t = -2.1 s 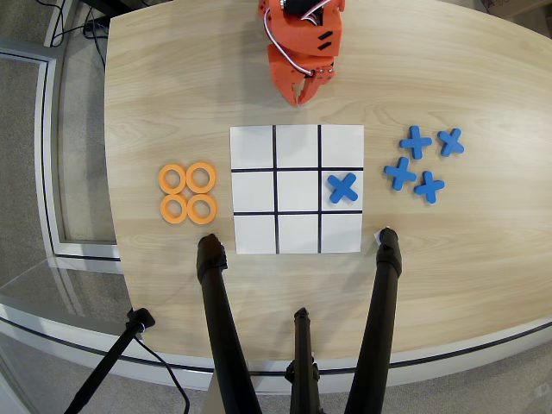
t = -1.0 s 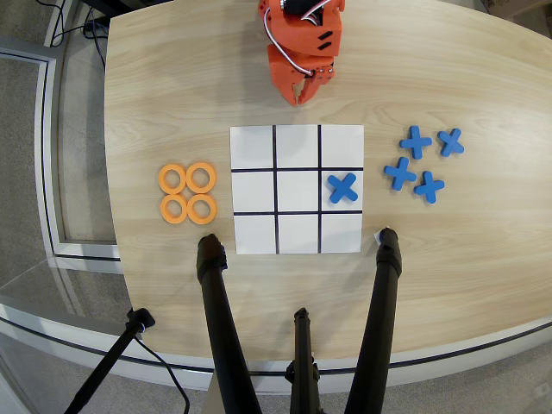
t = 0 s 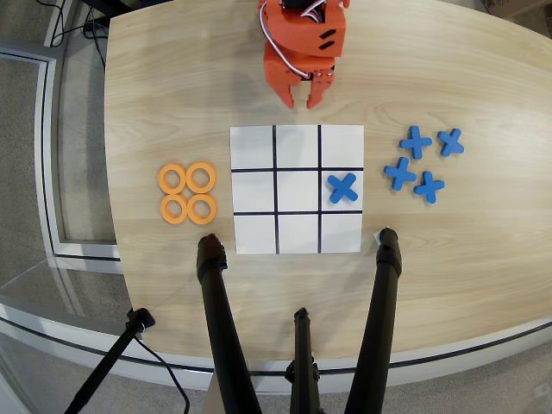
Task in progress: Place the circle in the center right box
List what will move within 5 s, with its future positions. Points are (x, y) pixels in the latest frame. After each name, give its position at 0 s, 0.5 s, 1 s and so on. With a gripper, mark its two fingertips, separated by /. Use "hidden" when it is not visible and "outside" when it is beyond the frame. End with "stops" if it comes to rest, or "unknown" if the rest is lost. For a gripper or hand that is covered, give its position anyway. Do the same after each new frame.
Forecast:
orange ring: (201, 177) (201, 177) (201, 177) (201, 177) (201, 177) (201, 177) (199, 173) (196, 168) (224, 176) (254, 184) hidden
gripper: (294, 108)/(305, 109) (264, 147)/(293, 155) (230, 166)/(257, 179) (212, 177)/(237, 191) (205, 180)/(226, 195) (204, 176)/(224, 190) (207, 174)/(226, 187) (211, 168)/(214, 170) (222, 175)/(225, 177) (276, 192)/(280, 194) (268, 198)/(271, 200)

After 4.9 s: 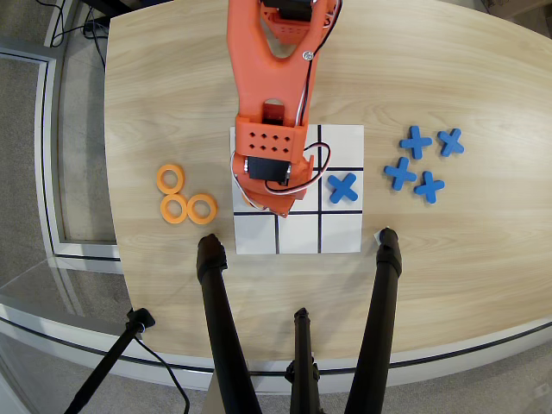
gripper: (271, 198)/(273, 199) (265, 199)/(268, 201) (265, 195)/(268, 197) (259, 203)/(266, 207) (262, 189)/(271, 194) (307, 130)/(316, 131) (309, 106)/(317, 107) (283, 100)/(283, 100) (219, 53)/(219, 53) (216, 13)/(216, 13) (216, 13)/(216, 13)

